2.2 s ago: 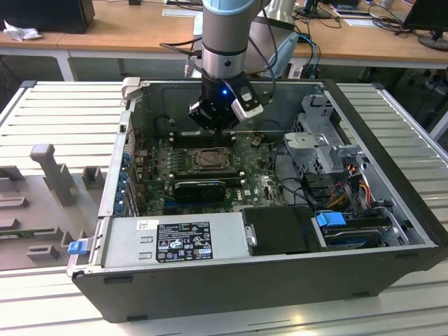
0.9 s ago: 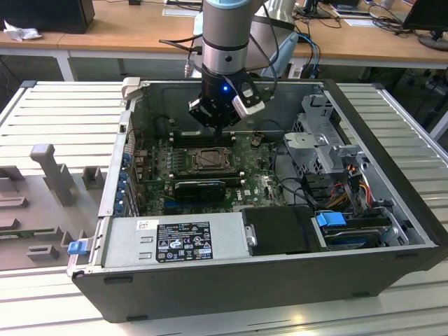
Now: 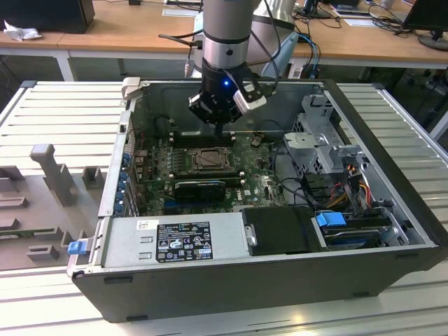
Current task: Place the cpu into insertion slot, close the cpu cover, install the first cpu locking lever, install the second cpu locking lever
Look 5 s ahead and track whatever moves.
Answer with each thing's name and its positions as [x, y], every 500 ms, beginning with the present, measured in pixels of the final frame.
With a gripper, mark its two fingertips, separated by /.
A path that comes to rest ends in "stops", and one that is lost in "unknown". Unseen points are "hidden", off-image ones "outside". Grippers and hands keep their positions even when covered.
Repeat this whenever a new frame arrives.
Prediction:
gripper: [218, 136]/[218, 136] [218, 136]/[218, 136] [218, 137]/[218, 137] [218, 139]/[218, 139] [219, 142]/[219, 142] [219, 146]/[219, 146] [220, 148]/[219, 148] [219, 151]/[219, 151] [219, 156]/[219, 156] [213, 161]/[213, 162] [202, 165]/[202, 165]

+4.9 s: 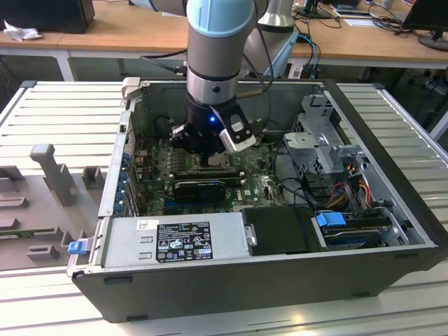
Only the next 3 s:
gripper: [203, 164]/[203, 164] [200, 168]/[200, 168] [198, 171]/[197, 171] [195, 170]/[194, 170] [191, 170]/[191, 170] stops

